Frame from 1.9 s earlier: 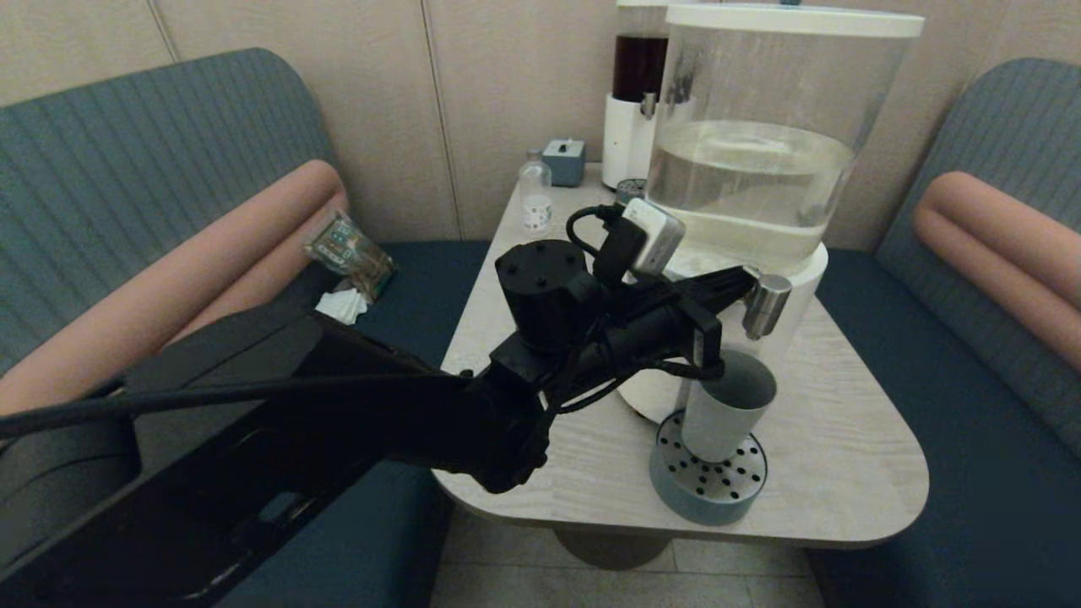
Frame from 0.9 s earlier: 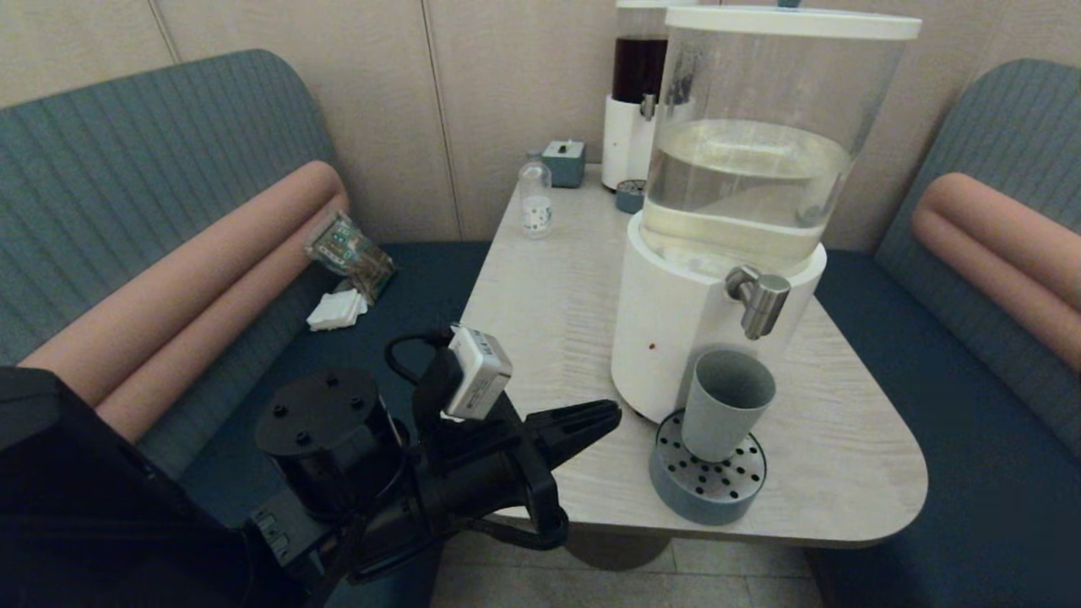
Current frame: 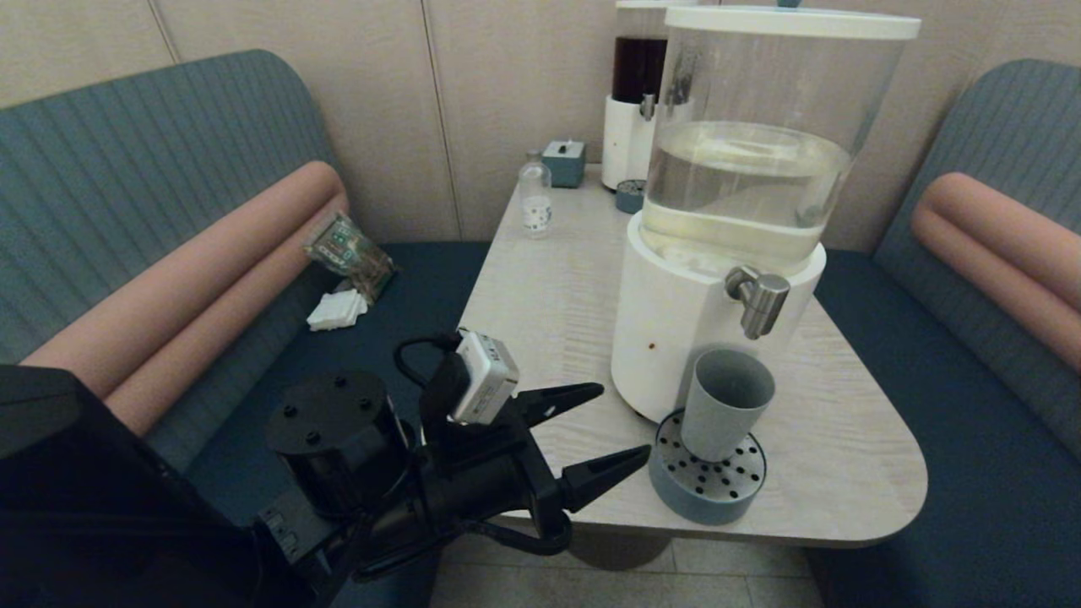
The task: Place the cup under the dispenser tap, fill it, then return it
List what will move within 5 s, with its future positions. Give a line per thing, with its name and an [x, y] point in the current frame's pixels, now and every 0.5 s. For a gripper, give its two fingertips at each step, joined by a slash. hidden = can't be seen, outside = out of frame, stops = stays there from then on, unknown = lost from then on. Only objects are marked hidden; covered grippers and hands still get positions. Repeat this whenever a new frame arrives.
grey cup: [726, 405] [726, 405] [726, 405] [726, 405] [726, 405] [726, 405] [726, 405] [726, 404] [723, 398] [686, 381] [615, 355]
robot's left gripper: [597, 384]/[643, 440] [632, 377]/[688, 445] [662, 376]/[721, 446] [669, 377]/[729, 446] [682, 371]/[742, 440] [695, 376]/[755, 445] [697, 372]/[757, 436] [705, 382]/[744, 421] [708, 383]/[746, 420] [688, 382]/[728, 419] [635, 357]/[673, 389]

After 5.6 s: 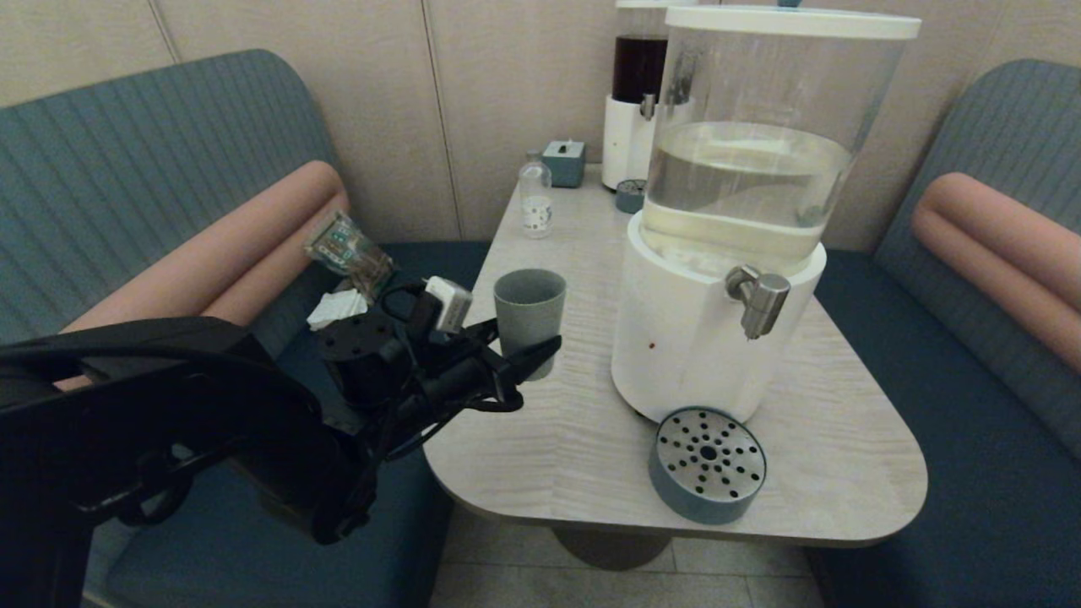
robot's left gripper: [521, 313]/[555, 334] [497, 302]/[528, 319] [508, 316]/[537, 332] [512, 327]/[539, 342] [511, 324]/[538, 339] [506, 322]/[535, 338] [506, 319]/[535, 334] [507, 324]/[535, 340] [507, 326]/[536, 342] [503, 324]/[542, 345] [498, 327]/[543, 351]

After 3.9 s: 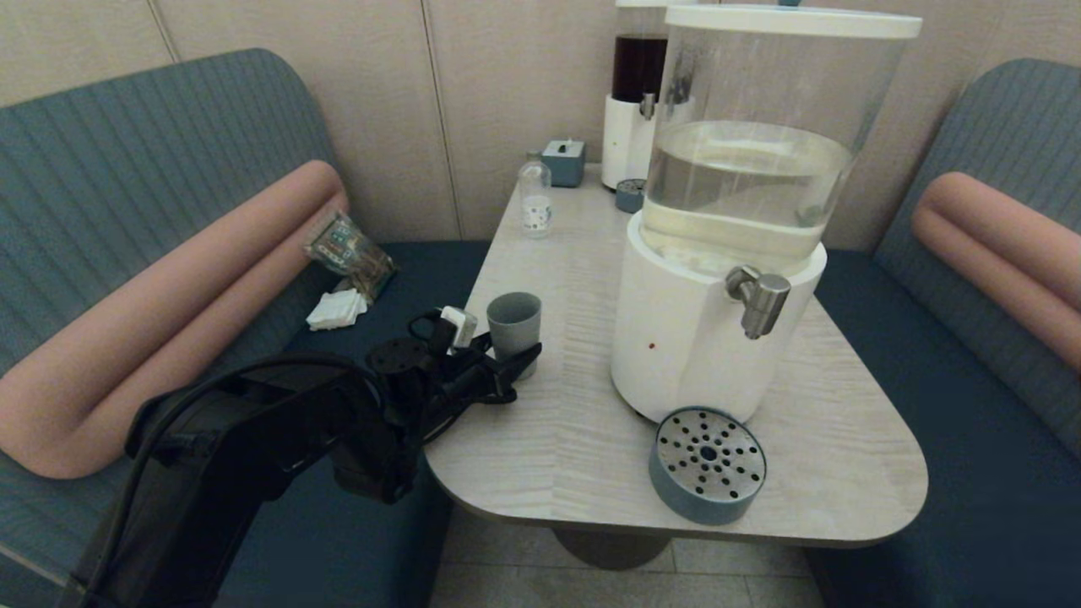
robot's left gripper: [507, 326]/[536, 341] [503, 324]/[541, 345] [499, 326]/[543, 350] [491, 338]/[538, 363] [455, 362]/[509, 392] [274, 334]/[361, 353] outside outside outside outside outside

